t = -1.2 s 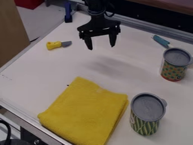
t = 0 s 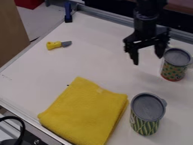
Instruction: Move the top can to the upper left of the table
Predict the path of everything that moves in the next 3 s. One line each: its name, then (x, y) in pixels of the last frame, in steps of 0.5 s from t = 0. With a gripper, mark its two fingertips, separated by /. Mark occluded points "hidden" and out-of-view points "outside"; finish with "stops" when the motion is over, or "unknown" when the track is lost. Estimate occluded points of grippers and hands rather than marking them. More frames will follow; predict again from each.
orange can with green dots: (176, 64) (176, 64) (176, 64) (176, 64) (173, 64) (149, 58) (125, 53)
black robot gripper: (136, 65)/(160, 58) (170, 76)/(188, 70) (184, 77)/(192, 68) (188, 75)/(192, 64) (183, 76)/(192, 64) (156, 70)/(168, 60) (129, 65)/(144, 55)

